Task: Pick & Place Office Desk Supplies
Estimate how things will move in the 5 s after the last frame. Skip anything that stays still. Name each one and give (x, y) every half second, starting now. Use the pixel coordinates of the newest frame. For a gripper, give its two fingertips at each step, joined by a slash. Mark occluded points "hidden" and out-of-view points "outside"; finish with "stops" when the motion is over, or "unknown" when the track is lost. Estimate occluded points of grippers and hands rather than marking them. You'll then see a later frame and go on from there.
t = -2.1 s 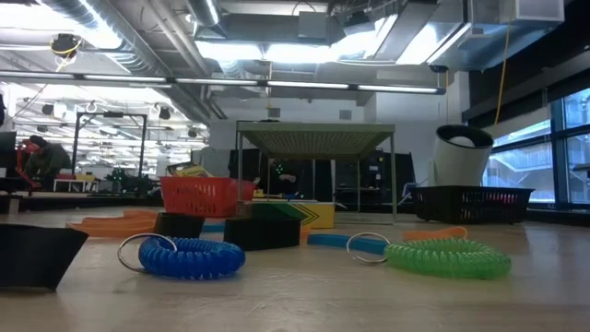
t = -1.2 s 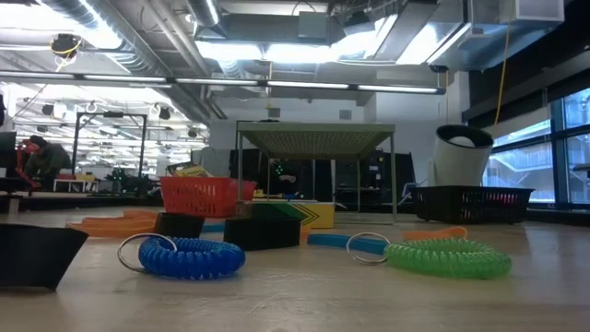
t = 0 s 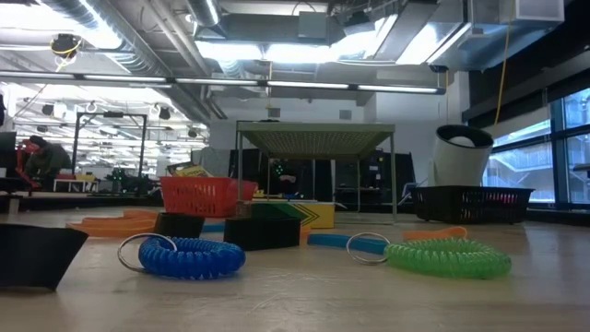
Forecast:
blue rubber band: hidden hidden hidden hidden (442, 99) (449, 154) (444, 178) (441, 183) (440, 184) hidden hidden
robot's left gripper: outside outside outside outside (254, 11)/outside (257, 37)/(262, 14) stops
robot's right gripper: outside outside outside (423, 25)/(423, 25) (458, 126)/(458, 126) (458, 163)/(458, 164) (462, 191)/(462, 191) (454, 190)/(463, 192) (455, 181)/(467, 182) (462, 171)/(470, 173) (444, 112)/(447, 121)

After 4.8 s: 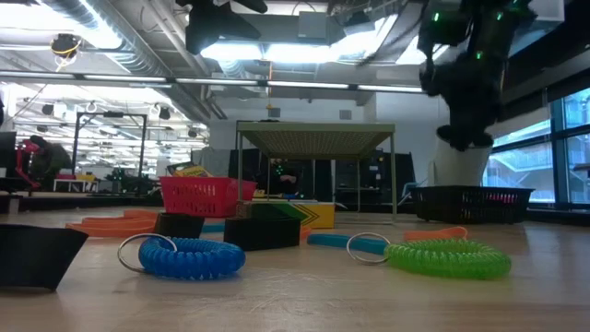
orange rubber band: (435, 236) (435, 236) (435, 236) (435, 236) (435, 236) (435, 236) (435, 236) (441, 230) (471, 202) (501, 173) (499, 91)
robot's left gripper: (260, 35)/(265, 12) (260, 35)/(266, 12) (253, 45)/(260, 24) (252, 45)/(259, 24) (248, 32)/(254, 6) (246, 29)/(253, 2) stops
robot's right gripper: (452, 146)/(458, 151) (443, 78)/(442, 92) (449, 120)/(454, 133) (462, 177)/(475, 187) (452, 206)/(462, 210) (445, 208)/(460, 214) (453, 244)/(470, 246) (458, 247)/(463, 248) (466, 245)/(466, 245) (491, 169)/(491, 170) (473, 80)/(473, 80)

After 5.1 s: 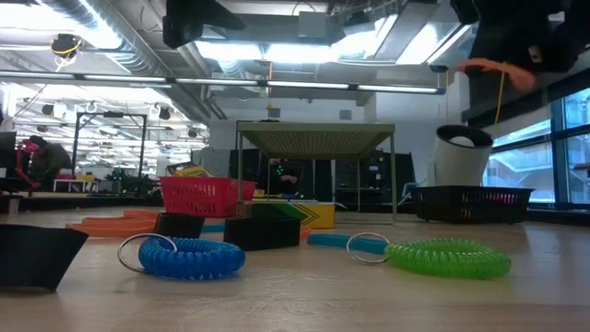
orange rubber band: (497, 72) (474, 106) (457, 127) (456, 148) (454, 169) (456, 172) (455, 176) (454, 181) (452, 183) (452, 185) hidden
robot's left gripper: (243, 26)/outside (242, 23)/outside (255, 19)/outside (265, 41)/(266, 20) (266, 51)/(269, 33) stops
robot's right gripper: (472, 75)/(472, 75) (458, 104)/(458, 104) (446, 125)/(446, 125) (445, 146)/(445, 146) (455, 167)/(455, 167) (461, 170)/(461, 170) (454, 169)/(454, 169) (461, 179)/(461, 179) (455, 181)/(461, 181) (463, 181)/(471, 179) (461, 186)/(469, 186)

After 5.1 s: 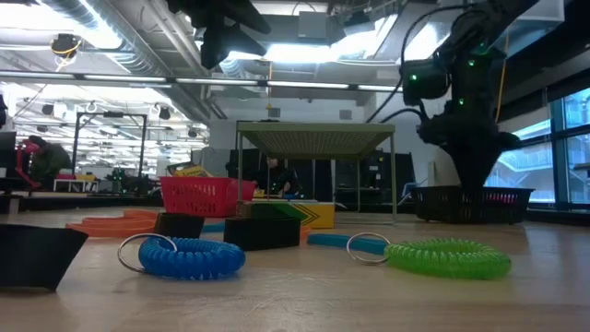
green coil keychain: (442, 257) (442, 257) (442, 257) (442, 257) (442, 257) (442, 257) (442, 257) (442, 257) (445, 252) (460, 224) (475, 196)
robot's left gripper: (265, 52)/(269, 32) (265, 51)/(268, 31) (262, 50)/(264, 30) (247, 61)/(247, 41) (240, 61)/(238, 41) (192, 65)/(180, 40) (173, 51)/(154, 22) (173, 51)/(155, 22) (173, 51)/(155, 22) (176, 56)/(160, 28) (177, 56)/(160, 28)
robot's right gripper: (467, 191)/(475, 192) (450, 180)/(458, 182) (465, 140)/(469, 145) (478, 75)/(478, 81) (449, 42)/(448, 51) (449, 110)/(449, 119) (445, 191)/(449, 207) (450, 223)/(451, 229) (458, 263)/(462, 267) (465, 272)/(466, 272) (488, 186)/(488, 187)

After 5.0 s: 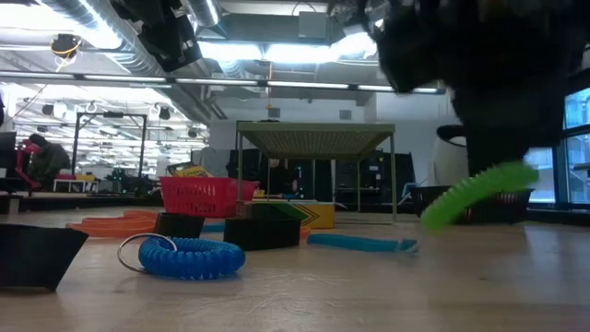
green coil keychain: (475, 196) (382, 37) hidden hidden hidden hidden hidden hidden hidden hidden (2, 55)
robot's left gripper: (177, 56)/(160, 28) outside outside outside outside outside outside outside outside outside (14, 32)/(14, 32)
robot's right gripper: (488, 186)/(488, 187) (390, 22)/(390, 23) outside outside outside outside outside outside outside outside outside

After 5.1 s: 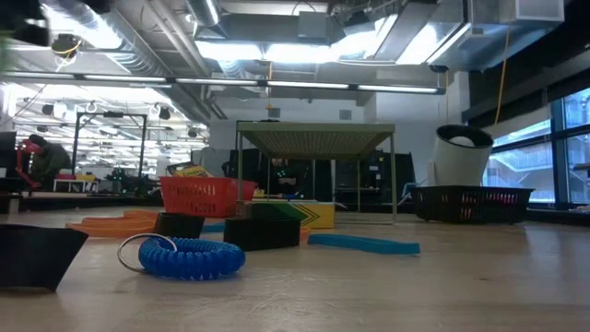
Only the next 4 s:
robot's left gripper: outside outside outside outside outside outside (141, 137)/(143, 133) (164, 176)/(168, 171) (170, 200)/(172, 200)

